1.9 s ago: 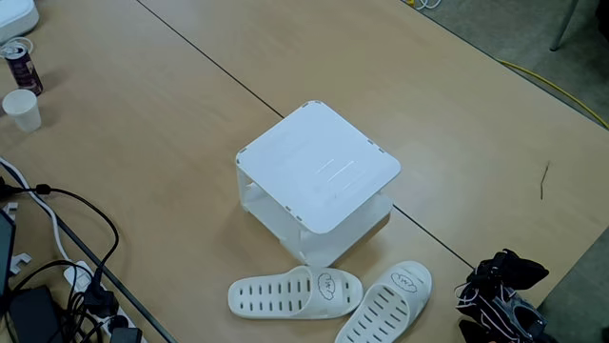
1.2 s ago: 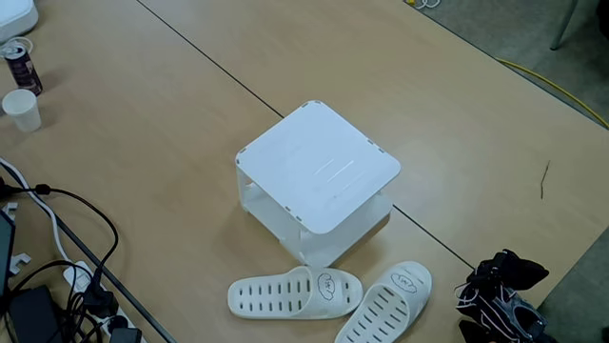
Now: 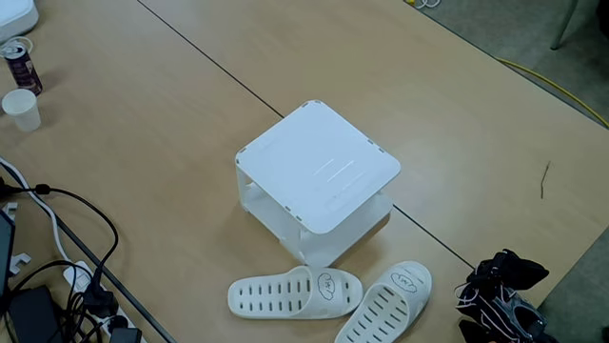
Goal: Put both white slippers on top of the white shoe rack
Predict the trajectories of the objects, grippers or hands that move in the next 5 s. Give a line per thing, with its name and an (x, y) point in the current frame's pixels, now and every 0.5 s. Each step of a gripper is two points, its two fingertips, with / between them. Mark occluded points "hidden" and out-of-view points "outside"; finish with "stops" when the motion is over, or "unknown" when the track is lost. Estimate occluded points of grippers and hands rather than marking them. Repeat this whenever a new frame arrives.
white slipper: (383, 308) (383, 308) (383, 308) (383, 308) (383, 308) (383, 308) (383, 308) (383, 308) (383, 308) (381, 311) (373, 318)
gripper: (544, 265)/(544, 265) (544, 265)/(544, 265) (544, 265)/(544, 265) (544, 266)/(543, 265) (521, 223)/(520, 222) (456, 190)/(455, 190) (429, 199)/(429, 200) (416, 222)/(416, 223) (400, 251)/(400, 252) (402, 258)/(403, 258) (403, 280)/(404, 280)

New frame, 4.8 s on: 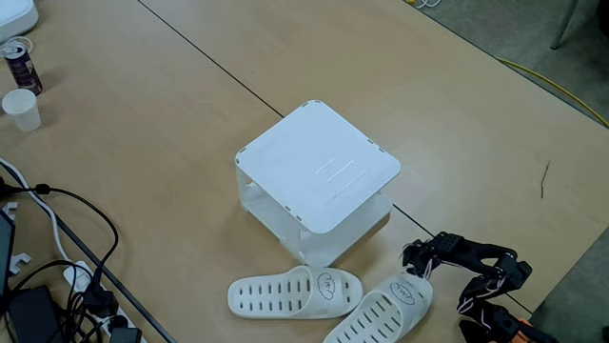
white slipper: (379, 314) (365, 324) (354, 333) (354, 333) (354, 333) (354, 333) (354, 333) (352, 332) (348, 329) (332, 307) (310, 260)
gripper: (404, 269)/(404, 270) (403, 300)/(404, 300) (401, 317)/(401, 317) (404, 300)/(404, 300) (403, 315)/(406, 317) (395, 325)/(405, 328) (391, 329)/(401, 333) (381, 331)/(388, 337) (375, 323)/(377, 325) (364, 293)/(364, 294) (362, 253)/(362, 254)

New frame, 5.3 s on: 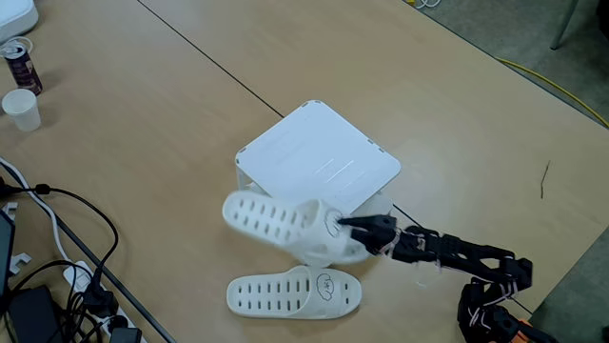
white slipper: (297, 229) (290, 189) (294, 170) (296, 173) stops
gripper: (336, 219)/(336, 220) (323, 187)/(323, 188) (327, 170)/(327, 171) (327, 169)/(327, 170) (326, 167)/(324, 181) (314, 183)/(313, 197) (314, 183)/(313, 198) (328, 185)/(326, 200) (351, 234)/(350, 248) (353, 286)/(360, 298) (332, 281)/(340, 293)

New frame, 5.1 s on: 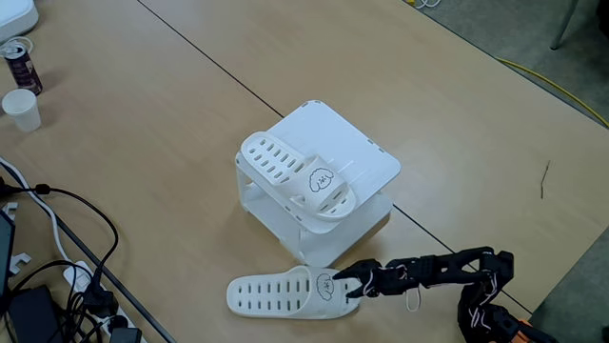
white slipper: (295, 293) (295, 293) (287, 296) (280, 299) (274, 302) (260, 299) (252, 260) (274, 208) (304, 167) (334, 127) (333, 133)
gripper: (333, 278)/(341, 290) (326, 270)/(334, 283) (310, 280)/(316, 293) (304, 285)/(310, 298) (304, 297)/(305, 299) (290, 291)/(290, 292) (283, 263)/(283, 265) (316, 167)/(315, 168) (352, 123)/(352, 125) (354, 130)/(354, 131) (361, 140)/(361, 141)

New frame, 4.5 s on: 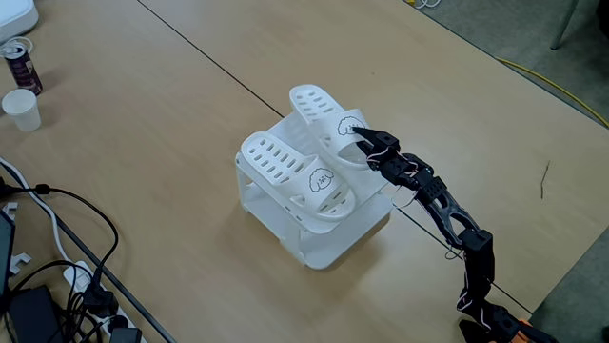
white slipper: (334, 127) (333, 133) (333, 139) (332, 145) (334, 147) stops
gripper: (354, 130)/(354, 131) (361, 140)/(361, 141) (356, 144)/(356, 146) (353, 147)/(353, 148) (352, 147)/(351, 153) (354, 145)/(353, 155) (368, 146)/(367, 156) (367, 149)/(367, 159) (359, 155)/(359, 165) stops

